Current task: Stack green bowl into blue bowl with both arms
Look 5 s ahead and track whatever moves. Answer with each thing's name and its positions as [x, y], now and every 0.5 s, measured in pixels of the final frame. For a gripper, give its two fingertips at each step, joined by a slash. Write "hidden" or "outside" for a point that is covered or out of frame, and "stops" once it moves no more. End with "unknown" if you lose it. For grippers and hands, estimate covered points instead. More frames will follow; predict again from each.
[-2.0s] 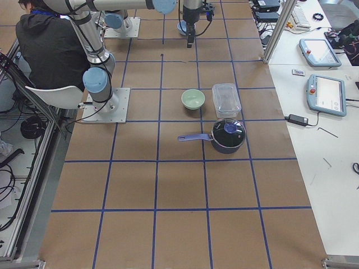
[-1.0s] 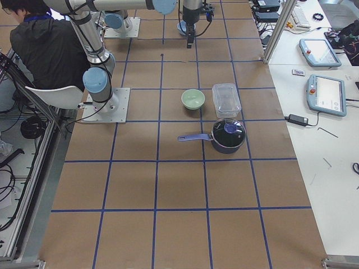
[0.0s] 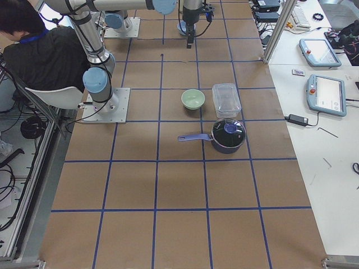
green bowl: [193, 99] [193, 99] [193, 99] [193, 99] [193, 99] [193, 99] [193, 99] [195, 98] [196, 97] [200, 89] [204, 81]
blue bowl: [186, 28] [186, 28] [186, 28] hidden hidden hidden [195, 36] [195, 46] [196, 55] hidden hidden
robot's left gripper: outside outside [189, 9]/[190, 15] [187, 18]/[187, 24] [185, 23]/[185, 26] [186, 26]/[186, 27] [195, 32]/[195, 32] [196, 45]/[197, 45] [193, 50]/[193, 51] [194, 48]/[196, 51] [200, 21]/[201, 28]
robot's right gripper: [188, 37]/[189, 48] [188, 37]/[189, 48] [188, 38]/[189, 49] [195, 54]/[194, 66] [199, 80]/[196, 93] [199, 95]/[198, 107] [199, 100]/[197, 112] [196, 103]/[195, 113] [195, 108]/[195, 110] [197, 105]/[197, 105] [203, 94]/[203, 95]

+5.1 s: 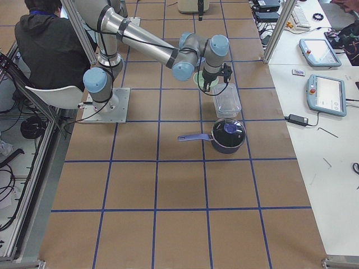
green bowl: [205, 80] [209, 63] [205, 54] [202, 52] [199, 53] [197, 54] [196, 55] stops
robot's left gripper: [199, 14]/[200, 21] outside outside stops
robot's right gripper: [205, 91]/[205, 91] [207, 72]/[207, 72] [203, 59]/[203, 60] [197, 60]/[197, 60] [196, 61]/[195, 61] [195, 60]/[195, 61] [197, 57]/[196, 62] [201, 52]/[200, 62] [201, 49]/[198, 58] [194, 34]/[192, 45] [187, 33]/[187, 44]

